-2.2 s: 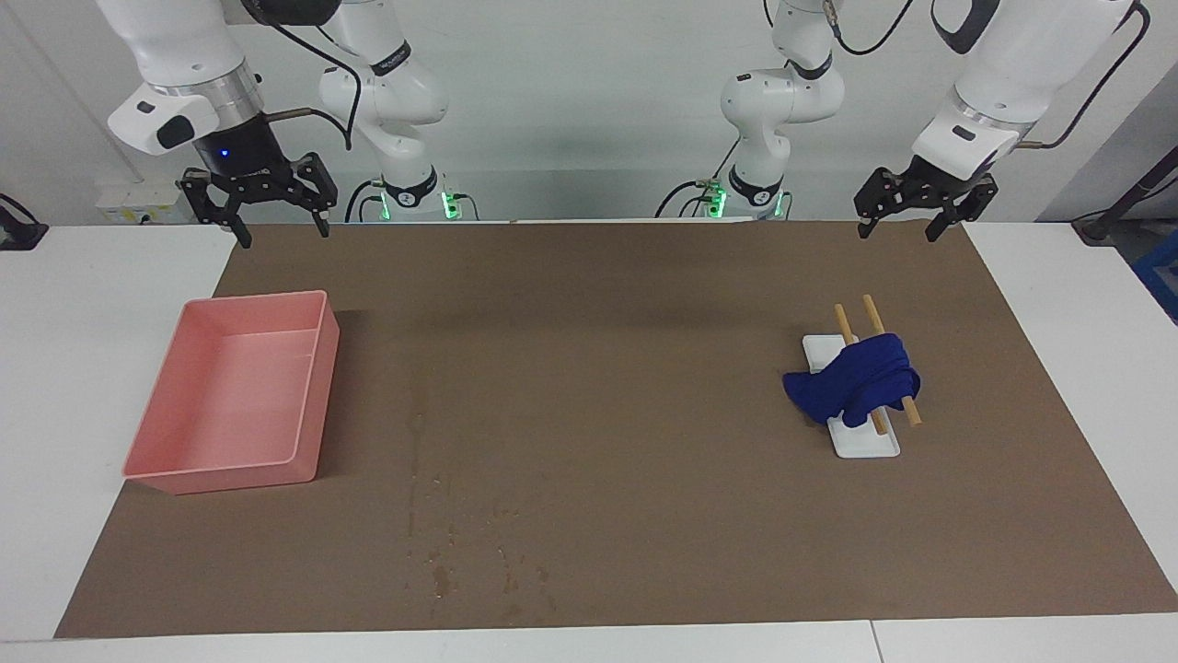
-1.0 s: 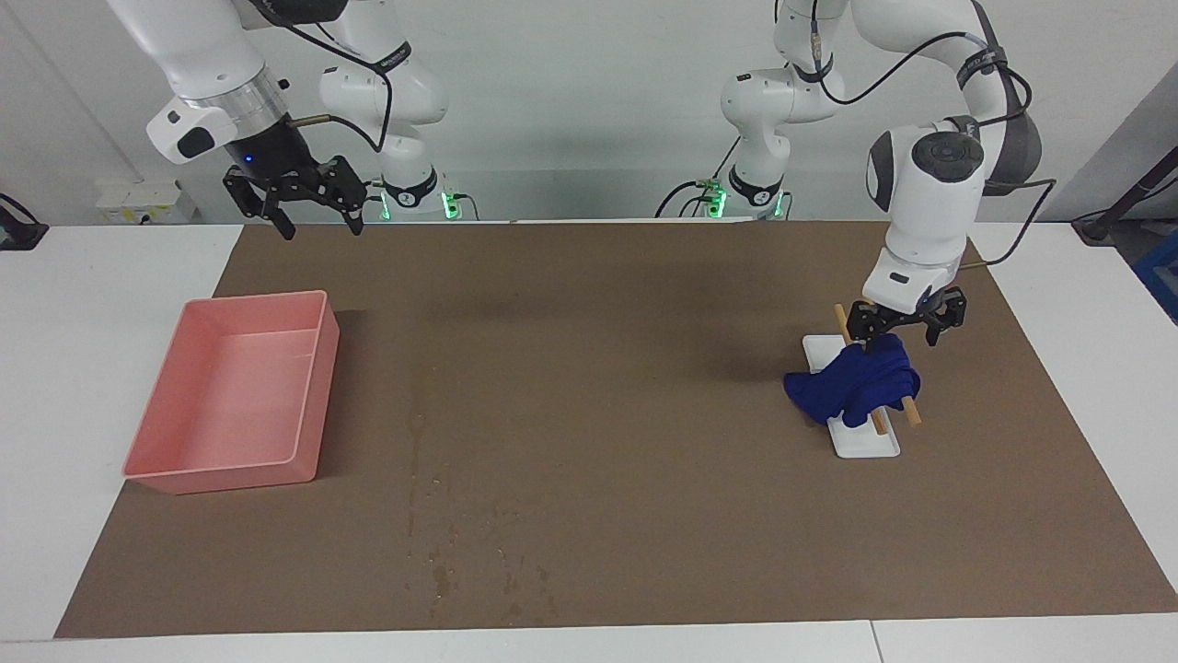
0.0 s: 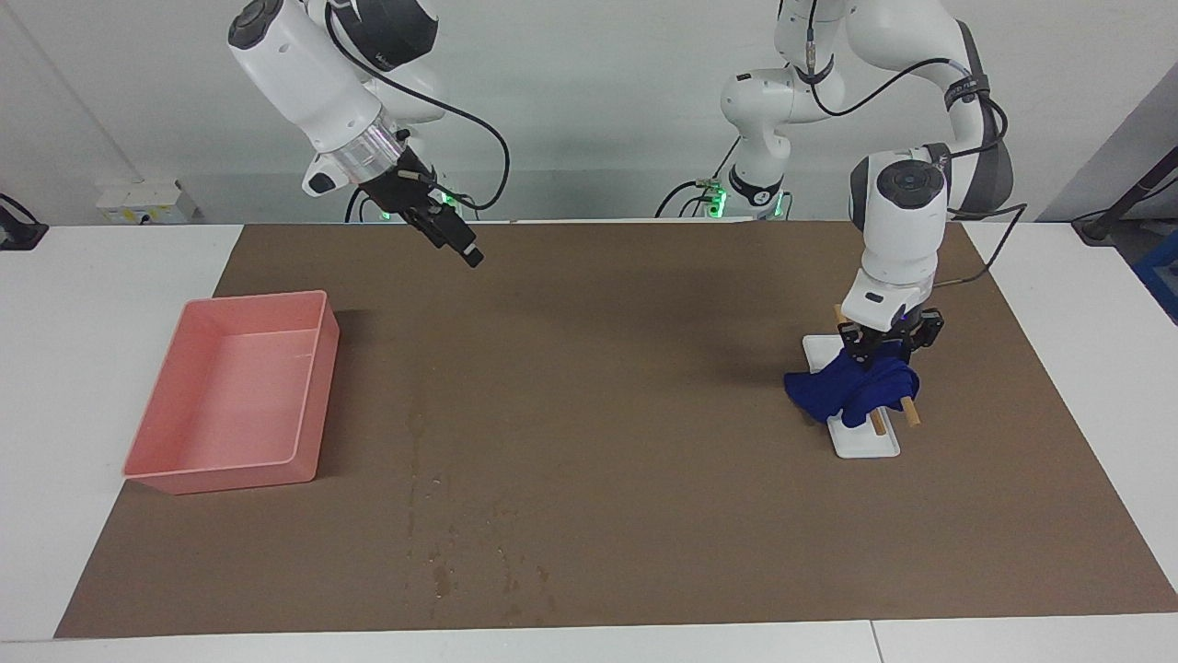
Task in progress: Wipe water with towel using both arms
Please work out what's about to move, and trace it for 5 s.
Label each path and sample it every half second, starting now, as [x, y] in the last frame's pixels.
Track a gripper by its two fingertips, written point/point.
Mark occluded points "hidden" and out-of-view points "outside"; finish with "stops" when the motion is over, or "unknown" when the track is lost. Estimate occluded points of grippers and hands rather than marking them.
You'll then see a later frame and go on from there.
dark blue towel: [856, 383] [857, 382] [862, 377] [799, 359] [712, 338] [641, 331] [633, 325] [631, 299] [631, 304] [618, 308] [611, 308]
robot's left gripper: [869, 365]/[907, 359] [889, 362]/[905, 359] [889, 354]/[898, 351] [830, 344]/[834, 339] [731, 313]/[731, 307] [657, 305]/[657, 300] [649, 297]/[650, 292] [641, 276]/[642, 270] [636, 278]/[637, 273] [623, 278]/[624, 273] [619, 277]/[620, 272]
robot's right gripper: [444, 245]/[476, 262] [489, 258]/[508, 282] [525, 279]/[539, 305] [549, 292]/[558, 318] [598, 287]/[604, 316] [621, 274]/[628, 302] [622, 273]/[630, 300] [597, 287]/[601, 314] [609, 279]/[613, 307] [623, 279]/[628, 300] [622, 291]/[626, 297]

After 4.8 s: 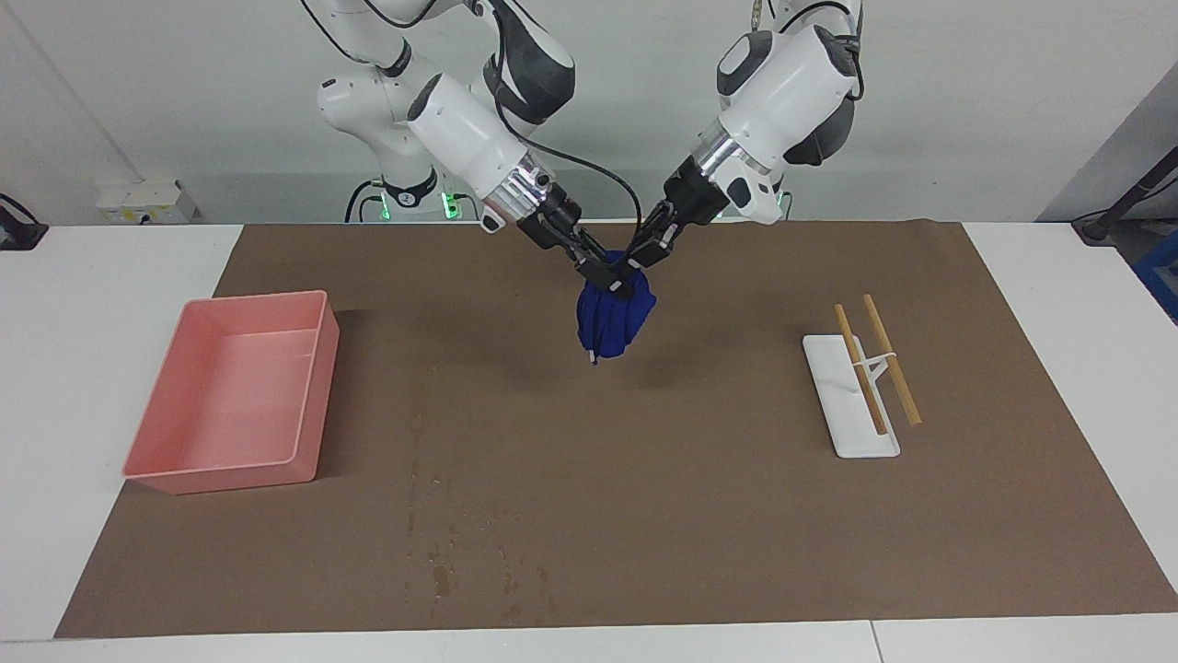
dark blue towel: [613, 308] [609, 309] [586, 317] [516, 335] [439, 348] [410, 360] [412, 375] [419, 421] [415, 467] [414, 468] [432, 426]
robot's left gripper: [622, 277]/[623, 273] [618, 277]/[619, 270] [656, 290]/[667, 267] [740, 298]/[779, 276] [827, 272]/[878, 257] [830, 271]/[886, 260] [858, 252]/[920, 249] [864, 239]/[928, 242] [860, 226]/[925, 230] stops
robot's right gripper: [625, 289]/[629, 297] [622, 292]/[625, 296] [619, 295]/[622, 299] [527, 306]/[536, 307] [437, 319]/[448, 316] [407, 327]/[417, 324] [414, 353]/[423, 350] [425, 392]/[435, 389] [418, 445]/[428, 442] [415, 448]/[425, 445] [443, 394]/[446, 393]

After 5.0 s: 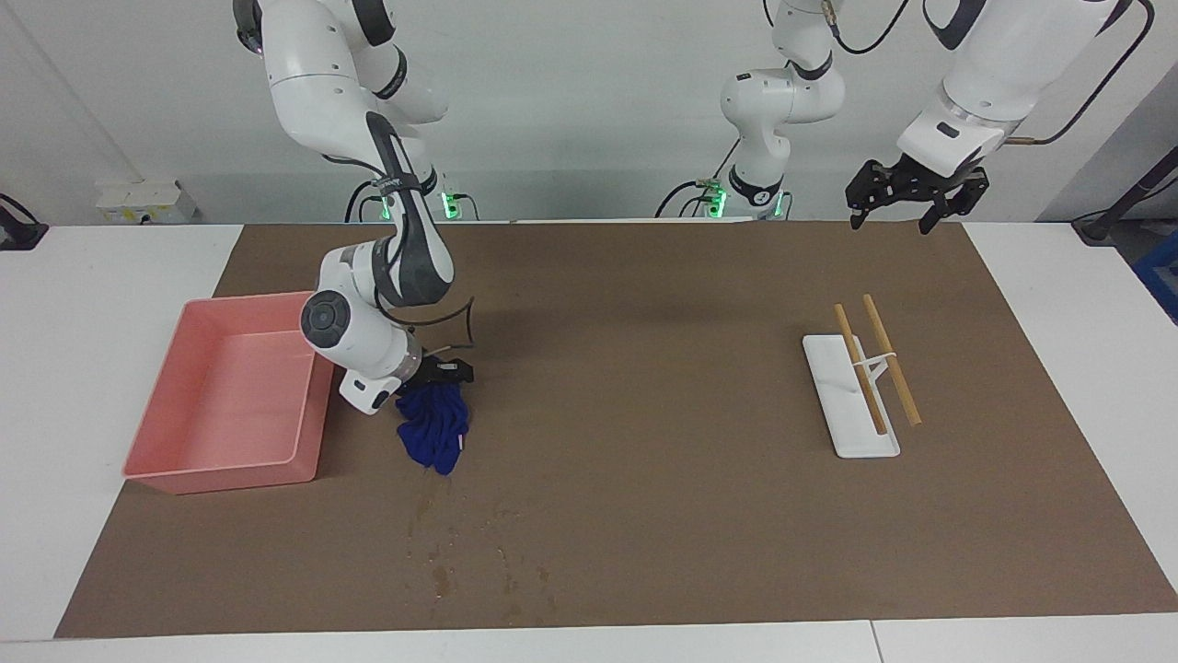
dark blue towel: [434, 422] [433, 372] [431, 365] [458, 392] [445, 422] [414, 451] [386, 470] [368, 480] [337, 488] [315, 472] [274, 432]
robot's right gripper: [444, 390]/[447, 389] [434, 338]/[436, 338] [439, 337]/[439, 337] [486, 366]/[487, 366] [445, 408]/[446, 407] [414, 437]/[414, 436] [376, 458]/[377, 457] [352, 470]/[353, 469] [323, 478]/[325, 478] [302, 467]/[304, 466] [267, 413]/[268, 412]

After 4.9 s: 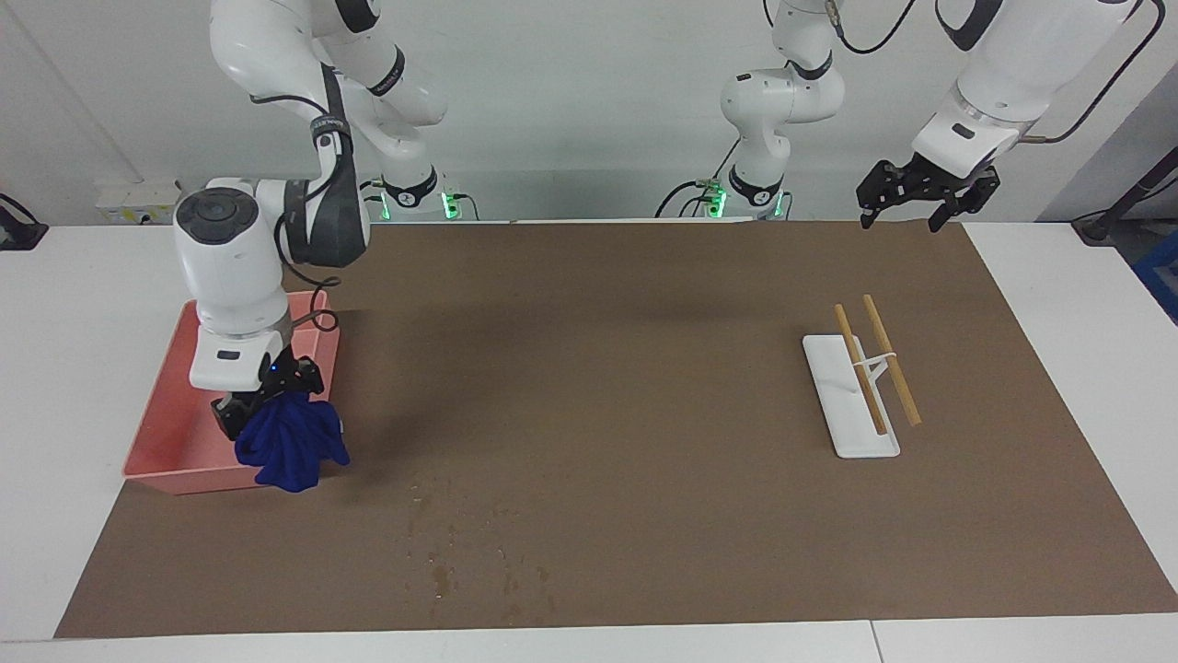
dark blue towel: [291, 440] [203, 396] [243, 389] [255, 402] stops
robot's right gripper: [276, 425]/[277, 424] [191, 383]/[192, 382] [226, 375]/[229, 373] [206, 379]/[252, 353] [237, 379]/[294, 350] [308, 337]/[369, 325] [329, 335]/[389, 322] [331, 334]/[392, 321] [331, 329]/[391, 317] [335, 327]/[395, 315] [312, 305]/[377, 293]

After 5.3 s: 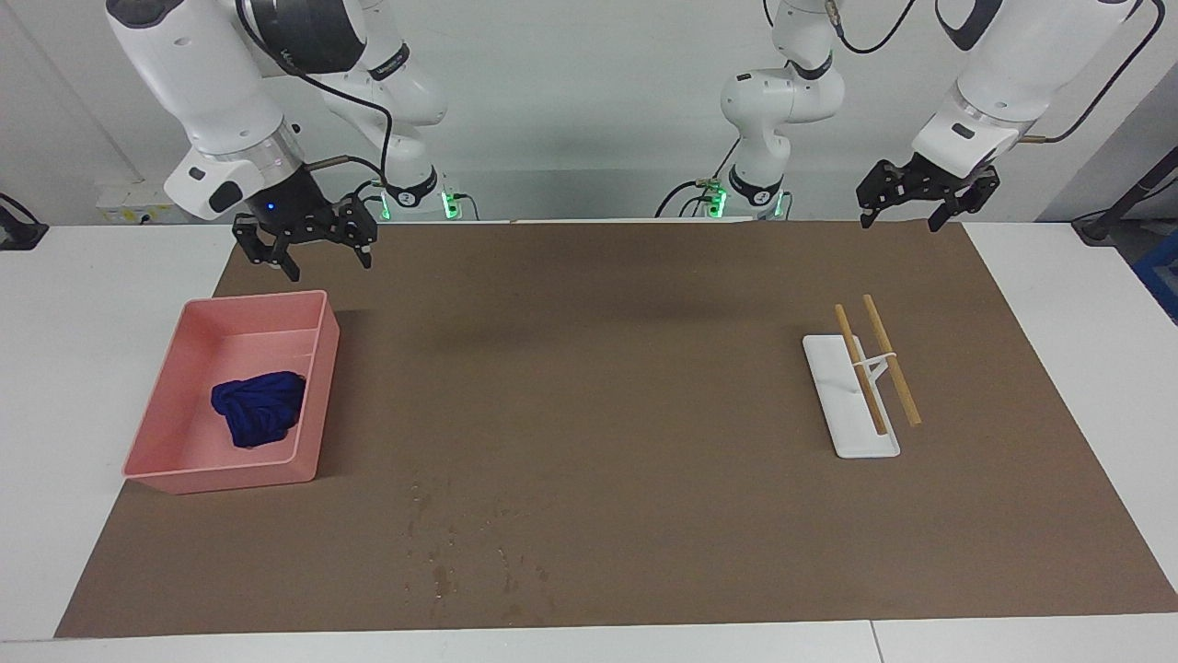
robot's right gripper: [300, 277]/[366, 265] [303, 269]/[369, 260] [300, 269]/[367, 260] [296, 268]/[363, 260] [285, 268]/[351, 261] [284, 269]/[352, 262] [269, 267]/[338, 263] stops

